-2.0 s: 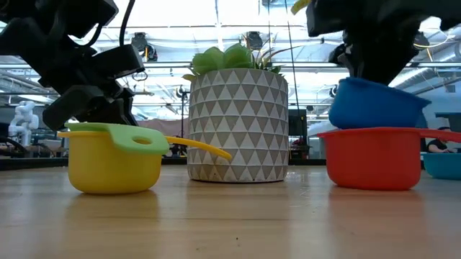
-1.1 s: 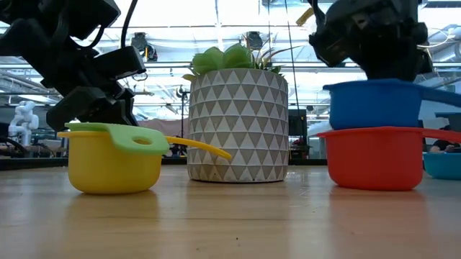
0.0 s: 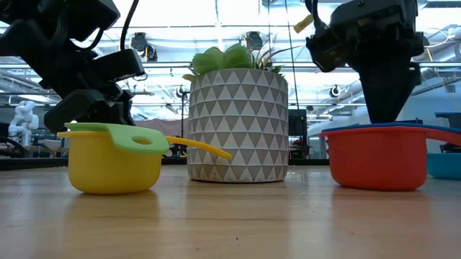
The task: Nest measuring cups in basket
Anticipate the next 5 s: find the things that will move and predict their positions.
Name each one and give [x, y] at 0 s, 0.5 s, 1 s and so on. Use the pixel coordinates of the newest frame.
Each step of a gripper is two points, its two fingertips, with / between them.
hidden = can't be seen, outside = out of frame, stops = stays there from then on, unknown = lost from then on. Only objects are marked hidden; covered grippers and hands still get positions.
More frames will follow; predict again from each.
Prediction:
yellow measuring cup: [121, 160] [121, 160] [121, 160] [121, 160] [121, 160] [121, 160] [121, 160] [116, 161] [103, 162] [89, 162] [75, 161]
green measuring cup: [120, 146] [120, 146] [120, 146] [120, 146] [120, 146] [120, 146] [120, 146] [116, 146] [107, 147] [95, 146] [83, 145]
robot's left gripper: [145, 150]/[143, 154] [145, 151]/[143, 154] [145, 151]/[142, 154] [144, 151]/[142, 154] [136, 157]/[132, 159] [116, 101]/[109, 99] [141, 104]/[138, 104] [145, 106]/[137, 106] [114, 143]/[102, 144] [99, 108]/[81, 107] [48, 89]/[16, 79]
robot's right gripper: [376, 133]/[383, 139] [404, 136]/[404, 137] [417, 119]/[412, 116] [421, 125]/[414, 122] [450, 138]/[445, 135] [403, 118]/[400, 123] [411, 89]/[397, 100] [414, 50]/[393, 66] [406, 40]/[384, 57] [393, 45]/[374, 59] [393, 54]/[375, 66]

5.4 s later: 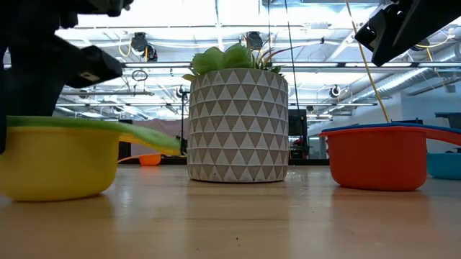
blue measuring cup: [384, 150] [384, 150] [384, 150] [384, 150] [384, 150] [382, 150] [373, 147] [373, 147] [373, 147] [369, 147] [367, 147]
red measuring cup: [382, 157] [382, 157] [382, 157] [382, 157] [382, 157] [379, 157] [370, 156] [370, 157] [370, 157] [366, 156] [365, 156]
yellow measuring cup: [64, 161] [96, 153] [183, 85] [257, 30] [275, 30] [275, 31] [276, 30] [295, 10] [340, 36] [353, 88] [355, 111]
green measuring cup: [73, 145] [105, 132] [184, 69] [251, 19] [268, 20] [268, 21] [270, 21] [290, 3] [333, 27] [356, 72] [362, 94]
robot's left gripper: [23, 157]/outside [75, 163]/[65, 164] [149, 117]/[141, 116] [273, 8]/[271, 3] [287, 13]/[286, 10] [287, 17]/[287, 14] [283, 22]/[282, 20] outside [361, 24]/[364, 21] [386, 96]/[391, 95] [367, 85]/[386, 79]
robot's right gripper: [395, 57]/[377, 69] [390, 49]/[373, 63] [384, 37]/[366, 52] [407, 101]/[396, 105] [390, 147]/[381, 148] [384, 159]/[375, 161] [354, 122]/[343, 132] [355, 96]/[347, 103] [371, 82]/[366, 89] [373, 85]/[368, 92] [376, 86]/[370, 92]

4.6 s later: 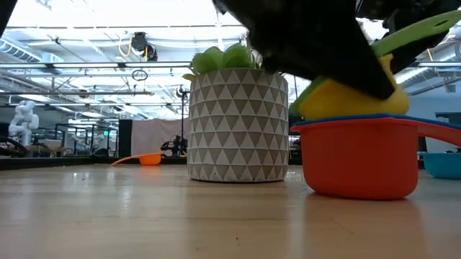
blue measuring cup: [368, 147] [367, 147] [366, 147] [365, 147] [358, 143] [343, 141] [329, 144] [321, 145] stops
red measuring cup: [365, 156] [364, 156] [364, 156] [362, 156] [355, 155] [340, 153] [326, 155] [318, 155] stops
yellow measuring cup: [354, 100] [355, 114] [356, 128] [356, 134] [347, 128] [332, 127] [318, 132] [310, 135] stops
green measuring cup: [359, 81] [363, 97] [366, 113] [366, 119] [358, 112] [346, 111] [335, 116] [328, 120] stops
robot's left gripper: [379, 93]/[388, 91] [364, 87]/[382, 82] [365, 87]/[380, 83] [365, 103]/[379, 102] [365, 113]/[379, 114] [331, 132]/[337, 137] [304, 120]/[306, 125] [295, 76]/[298, 77] [246, 68]/[246, 72] [204, 21]/[204, 23] [147, 45]/[146, 52]
robot's right gripper: [374, 85]/[368, 92] [378, 85]/[371, 92] [379, 101]/[372, 108] [347, 102]/[342, 109] [340, 117]/[335, 122] [340, 117]/[335, 122] [340, 118]/[335, 122] [346, 108]/[342, 112] [357, 88]/[355, 90] [354, 79]/[352, 81] [355, 78]/[352, 81]

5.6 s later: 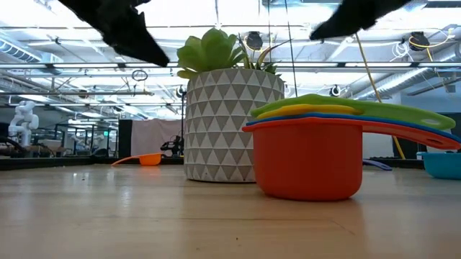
robot's left gripper: [169, 66]/[170, 64] [168, 90]/[172, 89] [157, 112]/[162, 111] [156, 122]/[160, 122] [145, 134]/[149, 135] [138, 149]/[139, 151] [147, 148]/[147, 149] [150, 146]/[151, 147] [151, 145]/[153, 147] stops
robot's right gripper: [314, 37]/[313, 40] [307, 59]/[310, 59] [313, 77]/[318, 76] [326, 117]/[331, 117] [331, 122]/[337, 122] [330, 121]/[335, 121] [345, 127]/[347, 129] [383, 97]/[382, 102] [449, 111]/[443, 115] outside outside

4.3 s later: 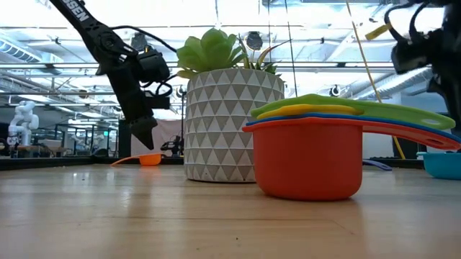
teal measuring cup: [446, 165] [449, 163] [454, 162] [442, 136] [398, 95] [358, 80] [344, 64] [338, 66] [332, 77] [328, 113] [328, 113]
robot's left gripper: [151, 147]/[152, 149] [154, 147]/[155, 150] [154, 147]/[155, 150] [154, 147]/[155, 150] [159, 144]/[161, 146] stops
robot's right gripper: outside outside outside outside [371, 60]/[370, 60] [359, 105]/[359, 106] [345, 75]/[345, 75] [325, 77]/[324, 77] [346, 83]/[326, 90] [344, 83]/[306, 99] [346, 53]/[319, 67]

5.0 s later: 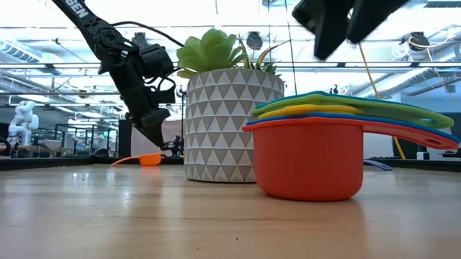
small orange measuring cup: [145, 160] [145, 160] [145, 160] [145, 160] [146, 160] [147, 160] [146, 160] [146, 160] [145, 159] [139, 155] [142, 141]
robot's left gripper: [160, 146]/[162, 147] [159, 146]/[161, 147] [152, 142]/[155, 144] [142, 143]/[143, 144] [137, 157]/[137, 159] [148, 152]/[148, 155] [150, 153]/[149, 156] [148, 153]/[147, 156] [147, 158]/[147, 161] [141, 165]/[141, 166] [156, 139]/[156, 139]
robot's right gripper: [346, 53]/[319, 67] [379, 89]/[367, 88] [392, 143]/[386, 141] [389, 143]/[384, 143] [390, 142]/[384, 143] [390, 142]/[384, 143] [390, 143]/[384, 143] [390, 143]/[384, 143] [390, 143]/[384, 143] [390, 143]/[385, 143] [395, 143]/[389, 143]

